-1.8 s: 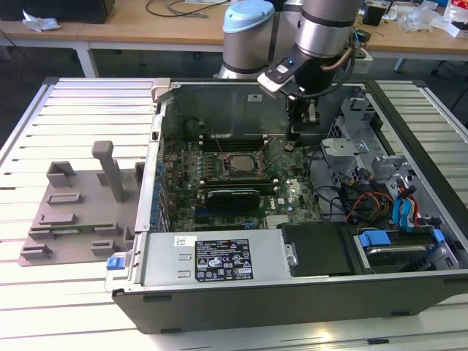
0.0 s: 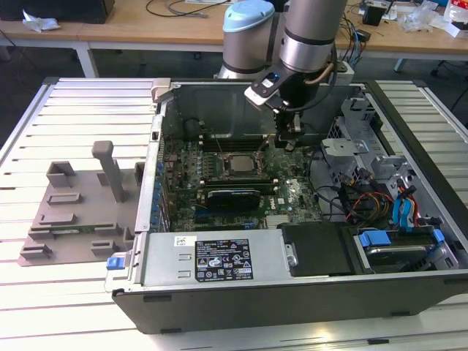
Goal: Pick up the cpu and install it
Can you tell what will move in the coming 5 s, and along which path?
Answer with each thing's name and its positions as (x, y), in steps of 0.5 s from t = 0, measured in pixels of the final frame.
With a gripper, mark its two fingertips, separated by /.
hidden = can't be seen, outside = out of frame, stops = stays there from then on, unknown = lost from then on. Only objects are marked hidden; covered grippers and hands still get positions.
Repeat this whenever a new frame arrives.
metal CPU retention frame: (262, 147) (256, 151) (251, 156) (245, 160) (242, 163) stops
gripper: (277, 147)/(277, 146) (270, 147)/(270, 147) (266, 147)/(266, 147) (260, 149)/(260, 149) (252, 154)/(252, 154) (239, 159)/(239, 159) (235, 162)/(235, 162) (234, 164)/(234, 164) (235, 164)/(235, 164) (240, 164)/(240, 163) (243, 160)/(243, 160)

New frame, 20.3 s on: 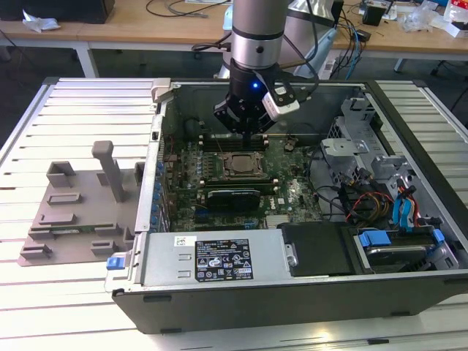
gripper: (245, 147)/(245, 147) (243, 147)/(243, 147) (239, 147)/(238, 147) (235, 147)/(235, 147) (229, 147)/(229, 147) (228, 145)/(228, 145) (228, 145)/(228, 145) (227, 145)/(227, 145) (221, 145)/(221, 145) (216, 145)/(216, 145) (212, 145)/(211, 145)

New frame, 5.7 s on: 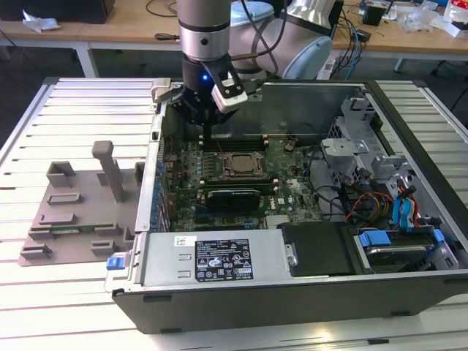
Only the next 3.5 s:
thin metal socket lever: (218, 143) (218, 142) (219, 142) (219, 142) (220, 142) (223, 141) (231, 144) (238, 146)
gripper: (207, 138)/(207, 138) (207, 136)/(207, 136) (209, 136)/(208, 136) (211, 136)/(210, 136) (213, 135)/(213, 136) (218, 135)/(218, 135) (221, 135)/(221, 135) (226, 135)/(225, 135)

